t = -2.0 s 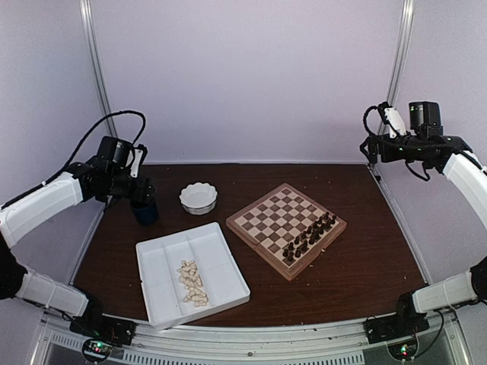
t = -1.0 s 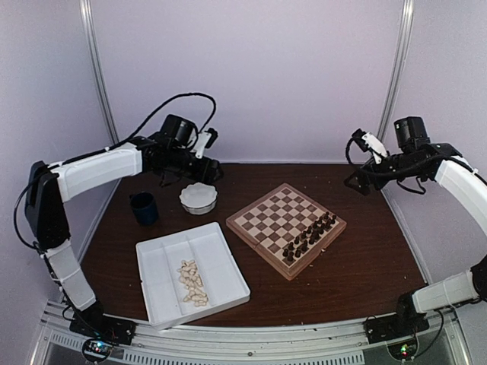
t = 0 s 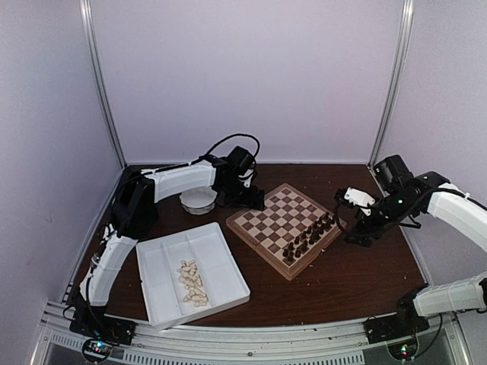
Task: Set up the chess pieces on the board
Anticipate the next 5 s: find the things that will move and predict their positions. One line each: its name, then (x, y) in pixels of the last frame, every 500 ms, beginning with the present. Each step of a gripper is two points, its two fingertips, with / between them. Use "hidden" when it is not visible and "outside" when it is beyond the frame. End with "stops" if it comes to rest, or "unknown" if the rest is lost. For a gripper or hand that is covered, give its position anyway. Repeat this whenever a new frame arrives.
wooden chessboard: (286, 230) (289, 232) (295, 235) (304, 237) (310, 238) stops
robot's left gripper: (242, 207)/(264, 209) (239, 220)/(260, 220) (246, 240)/(266, 241) (256, 255)/(276, 260) (264, 261)/(283, 269) (258, 254)/(275, 267) (183, 230)/(202, 243) (149, 240)/(169, 245) (153, 232)/(172, 233) (149, 233)/(167, 233) (147, 234)/(166, 234)
robot's right gripper: (345, 241)/(355, 218) (359, 228)/(367, 226) (359, 234)/(360, 234) (353, 230)/(353, 230) (351, 226)/(351, 226) (358, 219)/(360, 219) (335, 189)/(342, 181) (245, 262)/(242, 250) (199, 283)/(195, 272) (192, 285)/(190, 276) (193, 291)/(191, 278)

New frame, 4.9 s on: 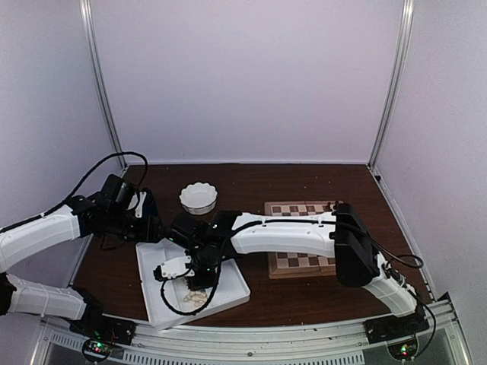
robot's left gripper: (148, 233)/(166, 233) (147, 235)/(166, 235) (148, 236)/(166, 235) (148, 236)/(167, 236) (147, 239)/(166, 238) (148, 238)/(166, 237) (154, 237)/(171, 237) (197, 233)/(208, 248) (214, 220)/(222, 234) (223, 213)/(228, 221) (225, 215)/(228, 218)
robot's right gripper: (193, 289)/(191, 277) (188, 286)/(187, 277) (186, 286)/(185, 272) (183, 287)/(182, 271) (178, 280)/(178, 273) (177, 266)/(178, 259) (201, 238)/(203, 234) (226, 209)/(227, 211) (222, 204)/(223, 207) (221, 206)/(222, 208) (225, 206)/(227, 209)

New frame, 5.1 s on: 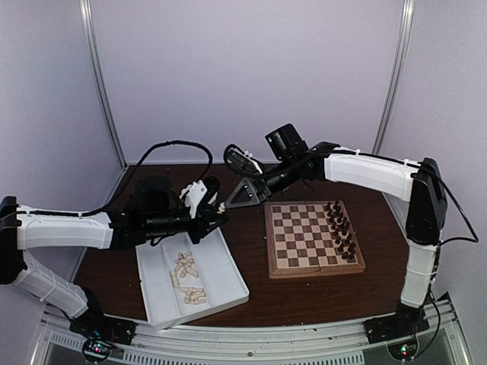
white chess piece: (221, 208) (232, 204) (235, 208) (239, 209) (246, 207) (287, 222) (312, 229) (293, 230) (282, 233) stops
robot's left gripper: (226, 215)/(228, 218) (238, 212)/(240, 215) (242, 217)/(244, 220) (243, 217)/(245, 219) (230, 210)/(239, 220) (217, 214)/(228, 223) (218, 210)/(229, 218) (212, 207)/(224, 215) (206, 208)/(219, 215) stops
robot's right gripper: (227, 205)/(230, 206) (239, 210)/(241, 202) (235, 210)/(237, 203) (236, 205)/(237, 203) (248, 198)/(250, 196) (289, 215)/(290, 212) (310, 221)/(311, 218) (287, 223)/(288, 221) (277, 229)/(278, 226) stops

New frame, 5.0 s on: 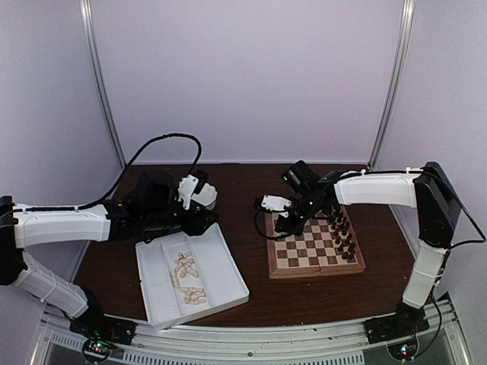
white chess pawn: (188, 265) (188, 265) (188, 265) (188, 265) (188, 265) (188, 265) (187, 268) (183, 275) (180, 267) (188, 259) (194, 247)
white chess piece: (182, 262) (182, 262) (182, 262) hidden (182, 262) (182, 262) hidden (179, 272) (176, 263) (183, 255) (187, 244)
white chess pawn: (179, 268) (179, 268) (179, 268) (179, 268) (179, 268) (179, 268) (179, 271) (178, 277) (174, 267) (183, 260) (188, 250)
robot's left gripper: (205, 209)/(218, 216) (205, 209)/(218, 216) (192, 223)/(204, 230) (174, 255)/(184, 260) (183, 250)/(190, 255) (183, 255)/(188, 260) (186, 262)/(191, 268) (188, 268)/(190, 272) (182, 255)/(184, 258) (191, 249)/(193, 251) (201, 235)/(202, 237)
robot's right gripper: (277, 230)/(277, 227) (277, 233)/(279, 226) (279, 214)/(283, 203) (275, 240)/(275, 228) (279, 244)/(279, 233) (280, 245)/(280, 234) (281, 247)/(281, 235) (284, 245)/(284, 233) (289, 230)/(289, 218) (280, 221)/(281, 210) (249, 211)/(251, 203)

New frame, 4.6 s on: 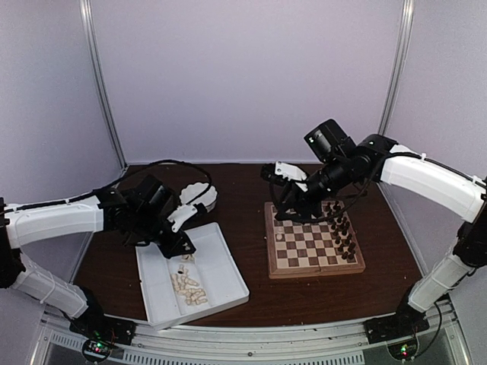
white chess pawn: (190, 258) (195, 245) (201, 232) (205, 221) (205, 217) (207, 214) (210, 214) (213, 213) (279, 235) hidden hidden
white chess piece: (185, 254) (187, 241) (190, 228) (192, 218) (192, 214) (192, 212) (191, 212) (190, 213) (187, 217) stops
white chess pawn: (185, 259) (189, 247) (194, 235) (197, 226) (198, 222) (198, 220) (197, 221) (196, 221) (191, 225) (187, 224) (186, 225)
robot's left gripper: (192, 248)/(194, 250) (201, 235)/(203, 236) (198, 215)/(199, 216) (195, 210)/(197, 211) (195, 203)/(196, 204) (195, 203)/(197, 204) (195, 202)/(196, 203) (194, 204)/(196, 205) (191, 208)/(192, 210) stops
robot's right gripper: (277, 218)/(278, 207) (247, 215)/(249, 207) (231, 221)/(233, 216) (213, 210)/(216, 214) (209, 211)/(211, 216) (207, 209)/(207, 213) (205, 215)/(206, 218) (215, 215)/(216, 216) (276, 231)/(277, 228) (299, 251)/(299, 248) (299, 262)/(299, 260)

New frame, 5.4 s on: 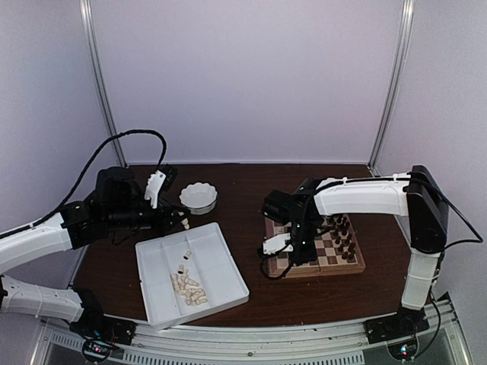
white chess piece: (183, 218) (183, 219) (188, 219) (200, 193) (202, 180) (201, 175) (200, 175) (198, 175) (196, 175) (195, 176) (194, 178)
white chess pawn: (186, 226) (187, 227) (192, 226) (205, 200) (211, 188) (210, 182) (209, 181) (207, 184) (205, 184) (204, 182) (211, 184)
robot's left gripper: (187, 211)/(189, 212) (187, 213)/(189, 214) (192, 214)/(194, 215) (203, 185)/(206, 185) (205, 172)/(207, 172) (201, 166)/(202, 165) (201, 166)/(202, 165) (199, 167)/(201, 166) (198, 167)/(199, 167) (197, 165)/(197, 164) (196, 169)/(197, 168)
robot's right gripper: (299, 263)/(299, 260) (298, 265)/(298, 258) (300, 258)/(299, 243) (291, 219)/(294, 204) (262, 195)/(265, 186) (231, 189)/(233, 190) (211, 171)/(209, 179) (210, 179)/(208, 187) (207, 183)/(206, 189) (206, 186)/(205, 190) (210, 186)/(210, 187)

